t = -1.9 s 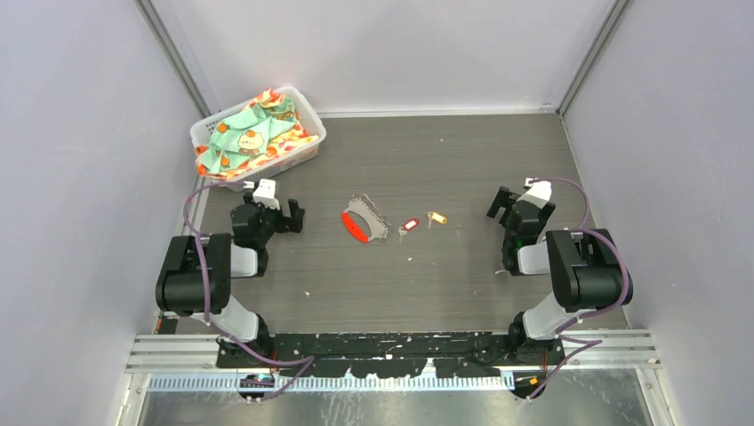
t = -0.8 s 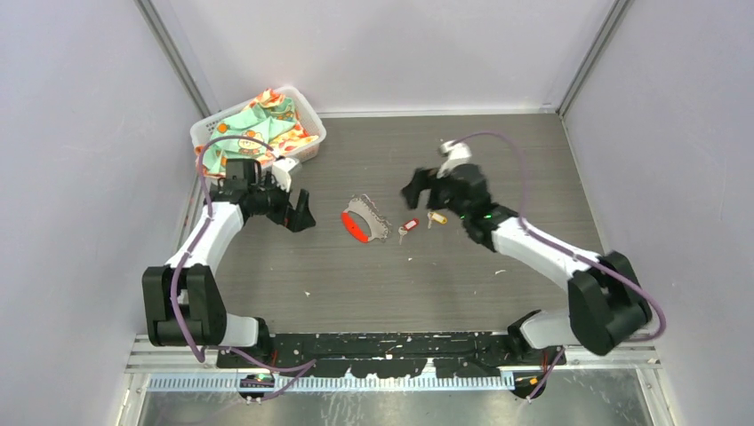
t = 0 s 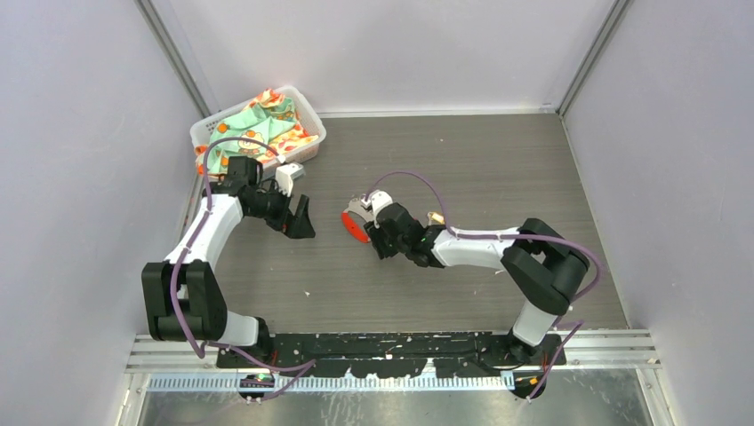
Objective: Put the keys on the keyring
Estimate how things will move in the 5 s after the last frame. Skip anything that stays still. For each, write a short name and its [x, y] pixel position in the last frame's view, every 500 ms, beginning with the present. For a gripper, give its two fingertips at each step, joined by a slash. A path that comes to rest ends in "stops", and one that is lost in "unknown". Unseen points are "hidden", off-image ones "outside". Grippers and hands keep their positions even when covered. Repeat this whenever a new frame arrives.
metal keyring holder with red handle: [365, 219] [365, 219] [363, 219] [358, 224] [351, 265] [344, 288] [333, 295] [322, 298] [323, 300] [327, 298] [328, 292]
robot's left gripper: [295, 222]/[314, 234] [294, 222]/[313, 235] [293, 227]/[311, 242] [295, 224]/[309, 245] [306, 223]/[310, 260] [316, 264]/[317, 280] [318, 267]/[319, 280] [319, 272]/[319, 277] [319, 273]/[319, 277] [317, 275]/[317, 276] [316, 279]/[316, 280]
robot's right gripper: [376, 244]/[386, 237] [380, 241]/[386, 237] [384, 235]/[384, 235] [379, 229]/[379, 229] [352, 246]/[352, 246] [333, 268]/[333, 268] [320, 273]/[320, 273] [319, 275]/[319, 275] [318, 277]/[318, 277] [318, 284]/[318, 271] [336, 280]/[335, 259]

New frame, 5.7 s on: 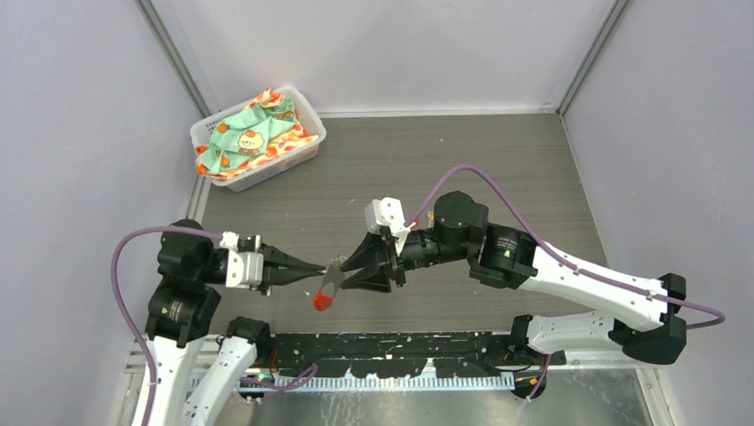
robot's left gripper: [325, 267]/[325, 268] [326, 266]/[326, 267] [327, 261]/[327, 262] [329, 257]/[329, 264] [328, 247]/[328, 269] [329, 261]/[328, 273] [329, 260]/[329, 266] [330, 266]/[330, 274] [329, 269]/[329, 270] [329, 262]/[328, 269] [327, 271]/[327, 273]
robot's right gripper: [341, 284]/[340, 269] [335, 272]/[335, 258] [331, 267]/[331, 258] [331, 260]/[331, 260] [341, 264]/[341, 264] [338, 266]/[338, 266] [336, 266]/[336, 266] [335, 268]/[335, 268] [334, 268]/[334, 268] [331, 268]/[331, 268] [327, 274]/[331, 258]

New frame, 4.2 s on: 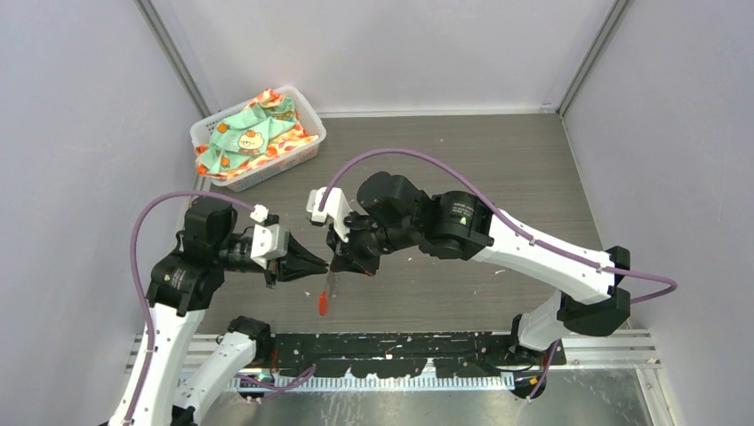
metal keyring holder with red handle: [328, 290] [337, 290] [332, 291] [329, 296] [329, 300] [327, 308] [331, 305] stops
robot's left gripper: [329, 264]/[329, 268] [328, 266]/[328, 267] [326, 275]/[326, 276] [325, 278]/[325, 279] [324, 285]/[324, 286] [322, 295]/[322, 295] [327, 287]/[327, 288] stops
robot's right gripper: [333, 267]/[333, 267] [331, 268]/[331, 268] [342, 265]/[350, 238] [384, 219]/[402, 207] [391, 221]/[409, 213] [398, 216]/[416, 212] [414, 230]/[430, 229] [399, 224]/[413, 219] [401, 231]/[410, 222] [402, 231]/[407, 224] [401, 228]/[403, 226]

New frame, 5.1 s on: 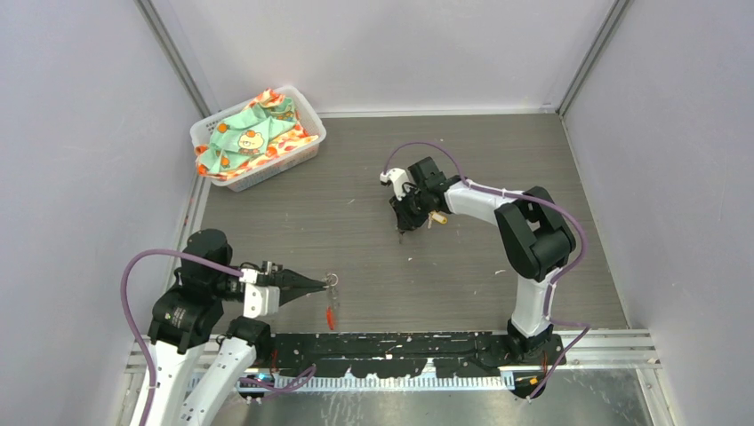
robot's right gripper: [400, 229]/[402, 227] [401, 226]/[401, 226] [391, 229]/[403, 214] [388, 216]/[414, 207] [396, 224]/[408, 219] [396, 225]/[401, 222] [394, 228]/[402, 224] [395, 228]/[395, 228] [387, 221]/[389, 220] [377, 230]/[392, 222] [383, 233]/[395, 228]

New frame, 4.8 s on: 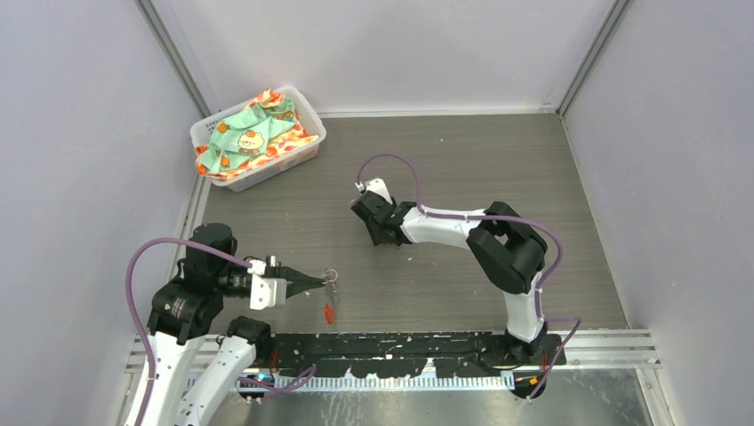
robot's right gripper: [382, 234]/[395, 228] [385, 230]/[391, 228] [382, 238]/[384, 237] [384, 252]/[391, 249] [398, 247]/[410, 246] [396, 231]/[407, 231] [396, 234]/[408, 236] [385, 216]/[396, 218] [391, 219]/[404, 217] [395, 233]/[402, 228] [387, 237]/[394, 231]

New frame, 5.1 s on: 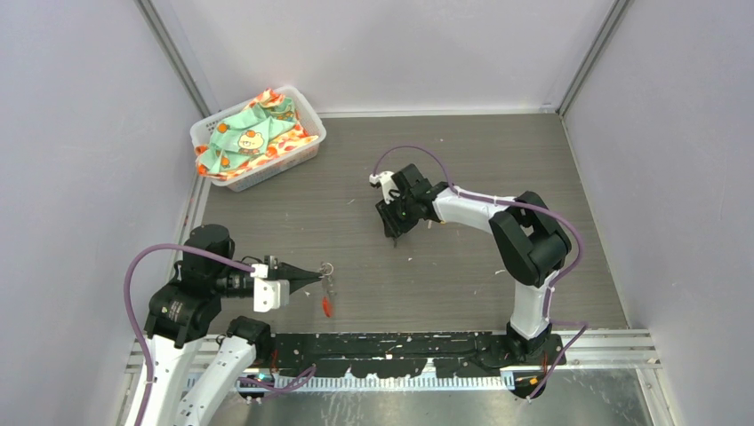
robot's right gripper: [388, 235]/[395, 229] [390, 232]/[396, 227] [391, 230]/[392, 230] [387, 232]/[387, 232] [381, 224]/[406, 209] [387, 224]/[400, 217] [387, 231]/[397, 225] [386, 236]/[391, 232] [390, 233]/[390, 233] [384, 225]/[385, 224] [384, 236]/[402, 221]

